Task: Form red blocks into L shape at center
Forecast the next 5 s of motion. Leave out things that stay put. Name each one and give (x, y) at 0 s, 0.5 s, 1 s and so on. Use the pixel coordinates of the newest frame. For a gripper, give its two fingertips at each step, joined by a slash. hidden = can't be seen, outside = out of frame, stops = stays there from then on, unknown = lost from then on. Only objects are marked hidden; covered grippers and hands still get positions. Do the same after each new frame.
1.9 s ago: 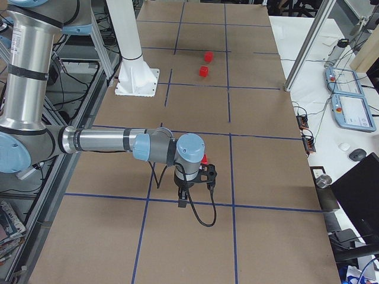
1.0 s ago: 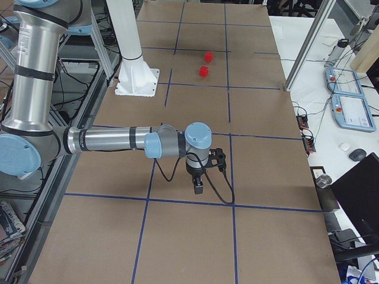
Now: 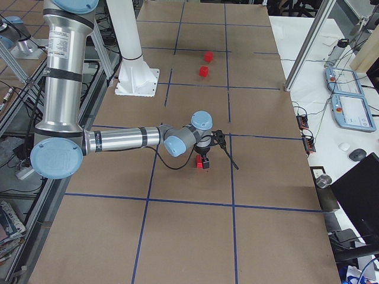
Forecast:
red block: (201, 162) (201, 162) (201, 162) (204, 150) (207, 132) (206, 106) (202, 87) (199, 80) stops
robot's right gripper: (200, 152)/(204, 167) (200, 152)/(204, 167) (200, 155)/(203, 169) (201, 157)/(203, 165) (206, 136)/(208, 144) (207, 102)/(208, 109) (203, 83)/(202, 89) (201, 79)/(200, 84) (199, 81)/(198, 86) stops

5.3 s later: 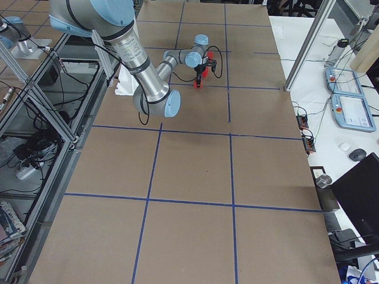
robot's left gripper: outside/(199, 3) outside/(199, 3) outside/(200, 3) outside/(203, 4) outside/(212, 3) (217, 5)/(213, 10) (216, 21)/(211, 25) (210, 40)/(206, 45) (204, 57)/(201, 64) (205, 65)/(203, 72) (205, 68)/(203, 75)
robot's right gripper: (199, 82)/(198, 88) (200, 78)/(199, 86) (206, 70)/(206, 79) (221, 76)/(222, 86) (231, 105)/(237, 117) (208, 140)/(216, 155) (183, 163)/(189, 181) (177, 169)/(182, 189) stops

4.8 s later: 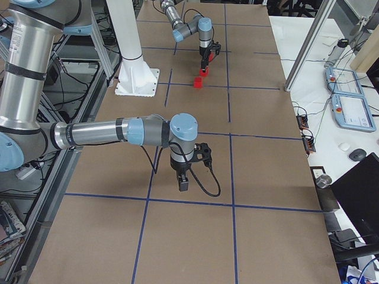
red block: (204, 72) (204, 72) (204, 72) (205, 73) (210, 77) (210, 81) (208, 82) (207, 83) stops
robot's left gripper: (205, 67)/(203, 74) (205, 70)/(202, 77) (203, 72)/(201, 78) (204, 72)/(203, 77) (209, 78)/(209, 83) (207, 82)/(208, 87) (205, 83)/(206, 88) (204, 84)/(204, 89) stops

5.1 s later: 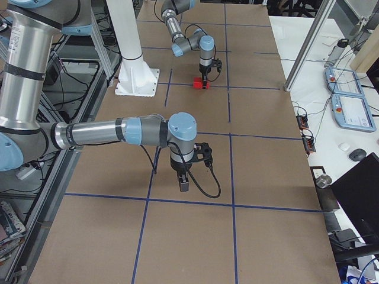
robot's left gripper: (203, 85)/(203, 90) (203, 85)/(203, 90) (203, 84)/(203, 90) (203, 84)/(203, 90) (207, 77)/(207, 86) (211, 63)/(210, 71) (215, 52)/(211, 59) (214, 50)/(210, 57) (212, 51)/(209, 58) (211, 53)/(208, 59) (208, 56)/(205, 62)

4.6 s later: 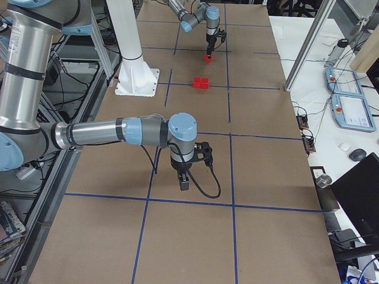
red block: (208, 57) (208, 57) (208, 58) (208, 58) (208, 58) (208, 62) (207, 68) (206, 73) (206, 75) stops
robot's left gripper: (211, 53)/(208, 60) (208, 57)/(205, 63) (208, 59)/(206, 63) (209, 59)/(209, 64) (205, 59)/(210, 63) (204, 63)/(211, 64) (203, 71)/(210, 71) (201, 77)/(208, 77) (201, 78)/(209, 79) stops

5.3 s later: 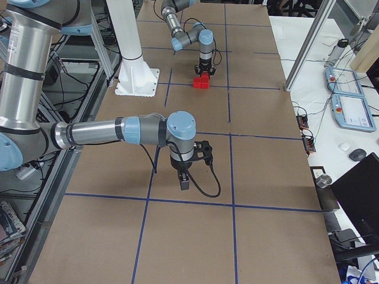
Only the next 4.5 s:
robot's left gripper: (200, 80)/(207, 80) (200, 80)/(207, 80) (200, 80)/(207, 81) (199, 81)/(208, 81) (199, 79)/(211, 80) (198, 71)/(210, 73) (195, 53)/(205, 57) (199, 39)/(204, 45) (206, 24)/(206, 31) (209, 5)/(206, 11)

